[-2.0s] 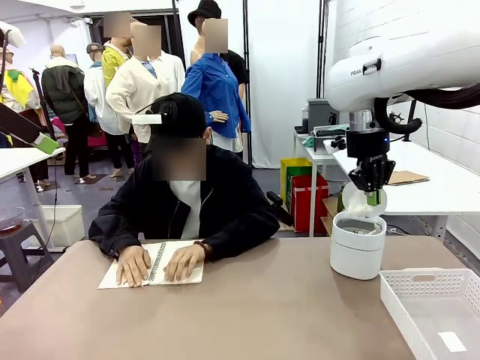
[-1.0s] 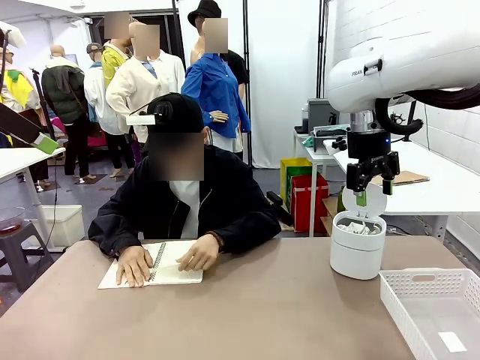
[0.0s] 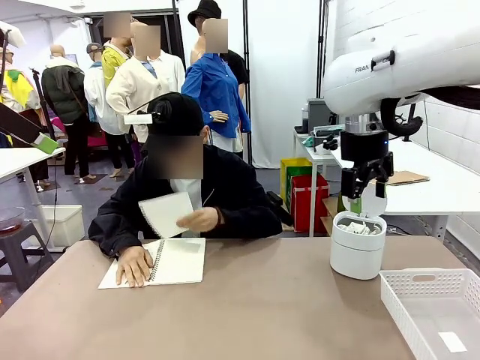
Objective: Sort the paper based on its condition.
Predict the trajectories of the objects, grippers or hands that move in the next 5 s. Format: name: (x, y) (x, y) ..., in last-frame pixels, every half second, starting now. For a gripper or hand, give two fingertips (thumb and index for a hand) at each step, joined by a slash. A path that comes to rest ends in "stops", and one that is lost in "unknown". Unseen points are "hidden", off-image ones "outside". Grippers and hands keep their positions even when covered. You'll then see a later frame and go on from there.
white notebook page: (167, 214) (172, 246) (174, 238) (167, 216) (169, 217) hidden hidden (275, 277) stops
white notebook page: (179, 262) (179, 262) (179, 262) (179, 262) (179, 262) (179, 262) (179, 262) (179, 262) (179, 262) (169, 262) (160, 262)
spiral notebook: (155, 264) (155, 264) (155, 264) (155, 264) (155, 264) (155, 264) (155, 264) (155, 264) (154, 264) (144, 267) (134, 269)
orange pencil: hidden hidden (137, 267) (137, 267) (137, 267) (137, 267) (137, 267) (137, 267) (136, 255) (147, 248) (160, 248)
hand on the left: (151, 266)/(148, 280) (151, 265)/(148, 280) (148, 229)/(135, 256) (157, 205)/(165, 224) (170, 211)/(179, 221) (183, 200)/(197, 211) (166, 201)/(185, 215) (149, 208)/(158, 228) (143, 231)/(140, 245) (153, 242)/(152, 255) (166, 245)/(171, 258)
hand on the right: (177, 223)/(184, 228) (181, 252)/(189, 255) (179, 245)/(189, 252) (168, 205)/(162, 210) (176, 205)/(166, 199) (184, 202)/(179, 210) (216, 217)/(222, 230) (237, 262)/(257, 276) (208, 265)/(215, 277) (185, 257)/(183, 267) (179, 253)/(176, 262)
robot's right gripper: (381, 198)/(357, 212) (337, 190)/(315, 210) (300, 148)/(277, 162) (285, 120)/(262, 129) (285, 116)/(261, 125) (284, 116)/(260, 125) (284, 116)/(260, 125) (284, 116)/(260, 125) (285, 117)/(261, 126) (302, 163)/(279, 176) (305, 212)/(282, 227)

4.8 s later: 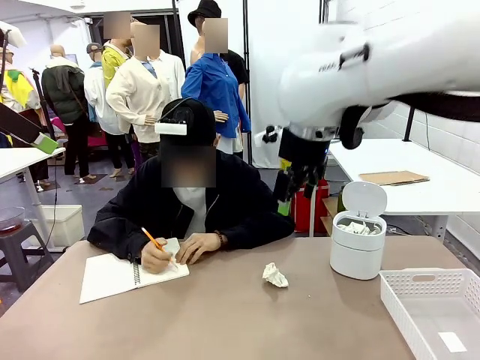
white notebook page: (275, 276) (275, 276) (275, 276) (275, 276) (275, 276) (275, 276) (275, 276) (275, 276) (274, 277) (275, 270) (279, 240)
orange pencil: (159, 247) (161, 250) (162, 250) (162, 250) (162, 250) (162, 250) (161, 250) (160, 249) (158, 250) (156, 249) (147, 246)
hand on the left: (165, 242)/(169, 257) (167, 248)/(173, 259) (169, 248)/(174, 259) (169, 248)/(175, 259) (169, 248)/(174, 259) (168, 248)/(174, 259) (168, 248)/(172, 259) (166, 248)/(171, 259) (165, 248)/(170, 260) (164, 247)/(168, 259) (154, 243)/(157, 256)
robot's right gripper: (306, 196)/(283, 210) (297, 224)/(274, 241) (288, 230)/(264, 246) (292, 238)/(269, 253) (290, 262)/(267, 276) (287, 279)/(265, 294) (283, 274)/(261, 289) (283, 275)/(261, 289) (278, 279)/(265, 287) (279, 276)/(270, 281) (275, 247)/(265, 252)

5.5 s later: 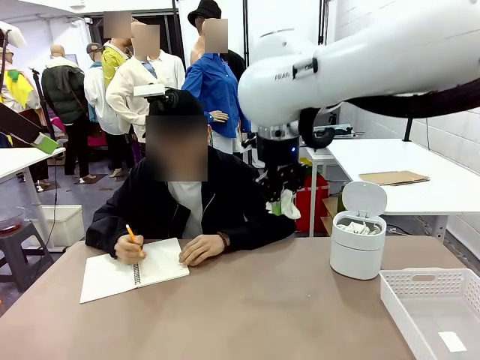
white notebook page: (283, 205) (312, 183) (345, 188) (359, 191) (360, 192) (360, 192) (354, 215) (352, 223) stops
orange pencil: (136, 243) (136, 268) (137, 267) (136, 267) (135, 268) (135, 268) (135, 267) (136, 266) (144, 255) (153, 244) (154, 250)
hand on the left: (141, 238)/(143, 253) (143, 269)/(143, 280) (144, 269)/(145, 279) (144, 269)/(145, 279) (143, 270)/(144, 279) (143, 270)/(145, 279) (144, 269)/(145, 278) (145, 269)/(145, 278) (152, 254)/(154, 265) (159, 241)/(163, 253) (162, 250)/(166, 260)
hand on the right: (181, 253)/(179, 262) (186, 256)/(182, 267) (187, 258)/(183, 269) (186, 259)/(182, 270) (185, 260)/(180, 272) (185, 260)/(180, 272) (184, 260)/(179, 270) (197, 256)/(192, 264) (187, 253)/(182, 261) (174, 252)/(170, 261) (175, 254)/(173, 263)
robot's right gripper: (286, 212)/(276, 217) (317, 188)/(306, 192) (353, 191)/(343, 196) (364, 196)/(355, 201) (363, 196)/(354, 201) (363, 196)/(354, 201) (368, 193)/(349, 203) (367, 188)/(341, 201) (354, 186)/(325, 197) (340, 190)/(308, 198) (327, 195)/(297, 200)

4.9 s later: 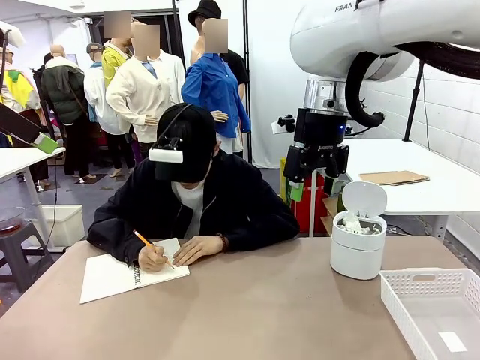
white notebook page: (160, 262) (160, 262) (160, 262) (160, 262) (160, 262) (160, 262) (160, 262) (160, 262) (160, 262) (169, 264) (171, 263)
spiral notebook: (134, 269) (134, 269) (134, 269) (134, 269) (134, 269) (134, 269) (134, 269) (134, 269) (134, 269) (144, 266) (147, 265)
orange pencil: (154, 250) (155, 250) (154, 250) (154, 250) (154, 250) (152, 250) (151, 250) (150, 250) (137, 247) (129, 259) (130, 271)
hand on the left: (161, 250)/(166, 259) (163, 250)/(167, 261) (162, 251)/(166, 261) (163, 251)/(167, 261) (163, 250)/(166, 261) (161, 251)/(164, 261) (159, 252)/(162, 262) (158, 252)/(161, 263) (146, 249)/(148, 264) (133, 258)/(130, 275) (135, 267)/(131, 282)
hand on the right: (175, 254)/(173, 263) (175, 254)/(173, 264) (175, 254)/(173, 264) (175, 254)/(173, 264) (175, 254)/(173, 264) (175, 255)/(173, 264) (175, 255)/(173, 264) (175, 255)/(173, 264) (172, 249)/(169, 254) (182, 246)/(182, 263) (157, 263)/(156, 279)
passer-by's hand with wristwatch: outside outside outside outside (43, 123)/(45, 127) (54, 128)/(56, 132) (75, 134)/(78, 138) (99, 139)/(101, 144) (103, 145)/(106, 150) (86, 159)/(89, 164) (77, 173)/(82, 178)
robot's right gripper: (327, 195)/(297, 200) (328, 194)/(298, 199) (329, 194)/(298, 199) (321, 191)/(290, 195) (290, 186)/(261, 191) (272, 170)/(245, 179) (260, 150)/(233, 158) (262, 139)/(235, 146) (262, 136)/(236, 142) stops

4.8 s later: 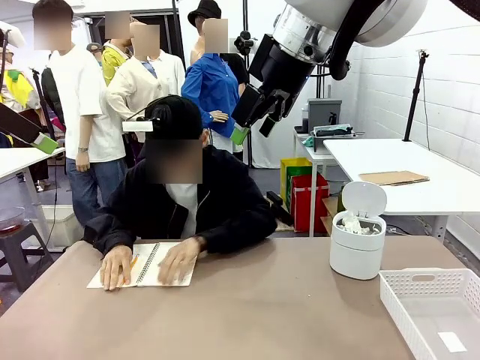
white notebook page: (171, 264) (170, 262) (166, 253) (164, 249) (161, 237) (173, 235) (179, 234) (160, 218) (163, 209) hidden hidden
hand on the left: (131, 266)/(127, 283) (139, 268)/(136, 281) (140, 268)/(137, 281) (140, 267)/(137, 281) (141, 266)/(137, 281) (139, 255)/(129, 271) (148, 218)/(150, 254) (153, 209)/(160, 223) (161, 209)/(173, 215) (166, 197)/(192, 219) (140, 205)/(164, 223)
hand on the right: (160, 264)/(160, 281) (152, 263)/(151, 276) (157, 243)/(154, 252) (169, 248)/(172, 250) (175, 245)/(183, 244) (183, 245)/(193, 243) (183, 240)/(192, 243) (170, 219)/(169, 214) (171, 205)/(161, 194) (183, 200)/(179, 209) (234, 249)/(240, 259)
passer-by's hand with wristwatch: (77, 167)/(80, 172) (79, 182)/(85, 187) (47, 201)/(53, 209) outside outside outside outside outside outside outside outside
robot's right gripper: (262, 136)/(236, 142) (256, 133)/(229, 137) stops

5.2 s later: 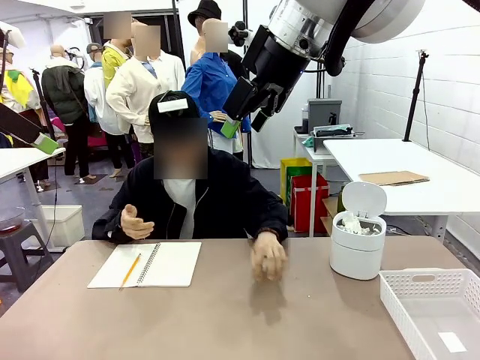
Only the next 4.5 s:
spiral notebook: (147, 265) (147, 265) (147, 265) (147, 265) (144, 265) (143, 265) (142, 266) (138, 268) (130, 270) (130, 270)
orange pencil: (131, 272) (131, 272) (131, 272) (129, 271) (122, 249) (124, 258) (91, 253) (115, 233) (157, 247) (157, 248)
small torn paper strip: hidden hidden hidden hidden hidden hidden (76, 281) (75, 288) (70, 290) (70, 290)
hand on the left: (130, 208)/(153, 224) (125, 207)/(138, 228) (131, 261)/(119, 274) (132, 266)/(122, 281) (130, 252)/(121, 260) (130, 263)/(125, 270) (98, 254)/(86, 267) (126, 234)/(131, 247) (164, 248)/(169, 259) (164, 248)/(169, 259)
hand on the right: (254, 269)/(264, 280) (221, 254)/(223, 261) (197, 250)/(203, 256) (191, 256)/(191, 265) (190, 254)/(187, 264) (189, 252)/(187, 263) (188, 252)/(186, 263) (184, 252)/(181, 263) (177, 255)/(174, 265) (176, 256)/(174, 265)
robot's right gripper: (254, 131)/(226, 136) (254, 131)/(226, 136) (258, 134)/(230, 140) (301, 194)/(269, 204) (317, 239)/(286, 256) (308, 245)/(279, 261) (309, 245)/(279, 260) (307, 267)/(279, 281) (302, 276)/(274, 289) (300, 287)/(273, 300)

